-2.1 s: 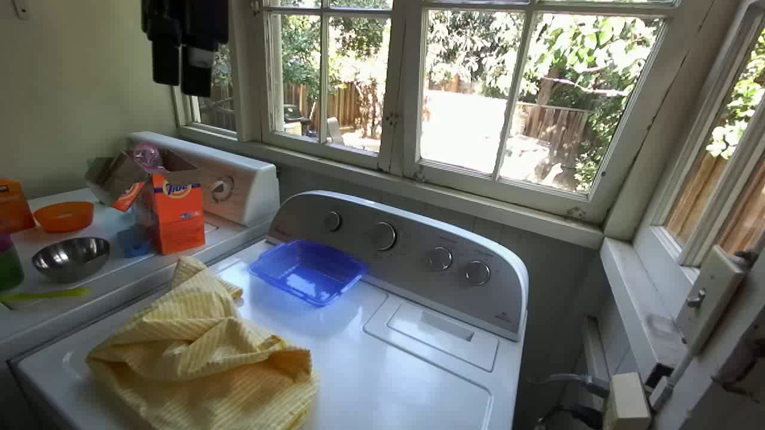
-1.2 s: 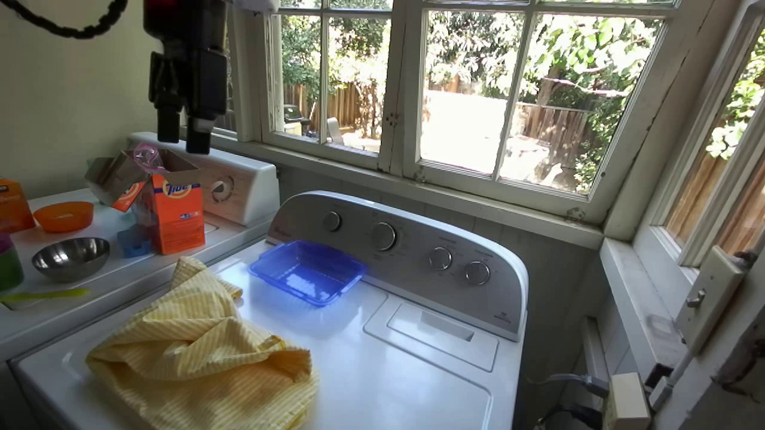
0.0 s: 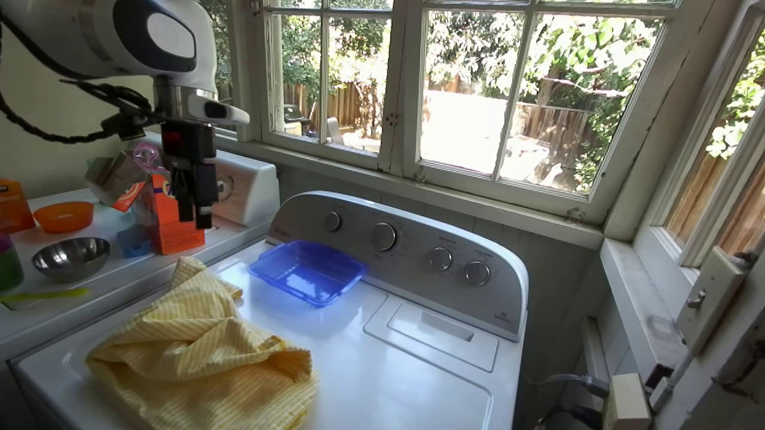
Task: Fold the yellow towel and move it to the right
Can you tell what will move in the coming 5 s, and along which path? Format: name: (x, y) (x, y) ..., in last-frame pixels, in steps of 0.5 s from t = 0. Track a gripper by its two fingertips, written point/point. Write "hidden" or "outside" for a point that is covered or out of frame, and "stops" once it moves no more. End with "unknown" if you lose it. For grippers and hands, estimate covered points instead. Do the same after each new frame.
yellow striped towel: (206, 358) (206, 358) (206, 358) (206, 358) (206, 358) (204, 356) (202, 350) (192, 327) (181, 303) (180, 320) (186, 327)
gripper: (206, 228)/(188, 221) (208, 240)/(197, 235) (204, 245)/(190, 239) (202, 258)/(185, 253) (203, 264)/(187, 259) (203, 277)/(192, 274) (194, 268)/(192, 267) (186, 210)/(185, 209) (155, 194)/(154, 193) (158, 237)/(158, 237) (167, 240)/(166, 240)

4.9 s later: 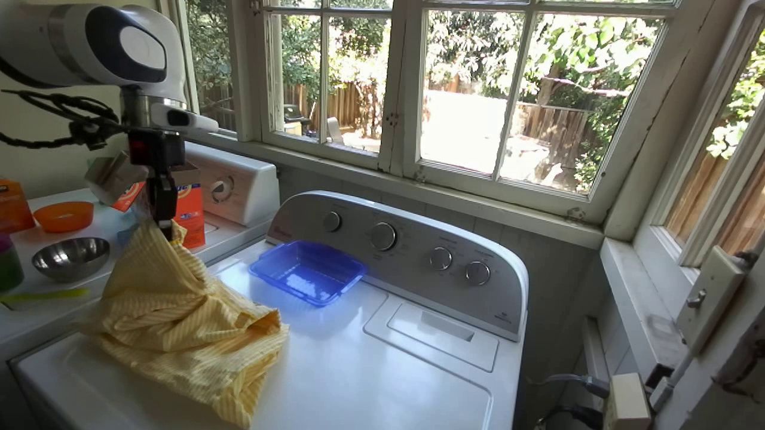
yellow striped towel: (185, 327) (195, 331) (219, 351) (229, 367) (249, 382) (267, 394) (281, 392) (308, 386) (306, 383) stops
gripper: (167, 241)/(166, 240) (194, 242)/(193, 242) (226, 282)/(224, 281) (241, 335)/(239, 334) (276, 357)/(274, 357) (283, 370)/(282, 369) (304, 370)/(302, 369) (337, 401)/(335, 400) (349, 418)/(338, 406) (337, 386)/(326, 354) (361, 362)/(357, 325)

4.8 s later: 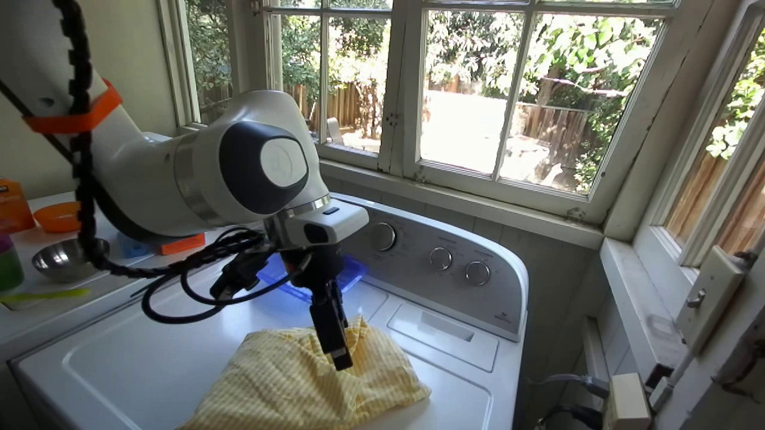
yellow striped towel: (305, 381) (305, 381) (305, 381) (305, 381) (305, 381) (304, 381) (302, 381) (315, 373) (327, 364) (335, 365) (343, 365)
gripper: (346, 364)/(342, 329) (387, 363)/(374, 327) (386, 353)/(367, 319) (393, 345)/(377, 311) (406, 352)/(393, 317) (404, 380)/(389, 344) (393, 389)/(383, 367) (387, 372)/(385, 369) (414, 326)/(413, 324) (447, 297)/(446, 295) (417, 305)/(416, 302)

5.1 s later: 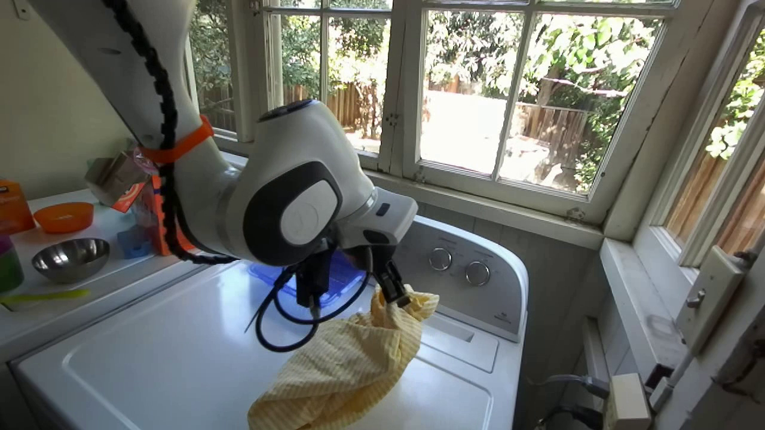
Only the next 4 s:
yellow striped towel: (344, 365) (359, 359) (373, 353) (366, 356) (346, 366) (334, 372) (331, 373) (327, 373) (320, 371)
gripper: (404, 301)/(402, 299) (360, 298)/(360, 295) (407, 291)/(405, 288) (438, 285)/(436, 283) (324, 321)/(323, 318) (299, 356)/(299, 353) (296, 367)/(296, 363) (288, 340)/(287, 314) (307, 286)/(308, 252)

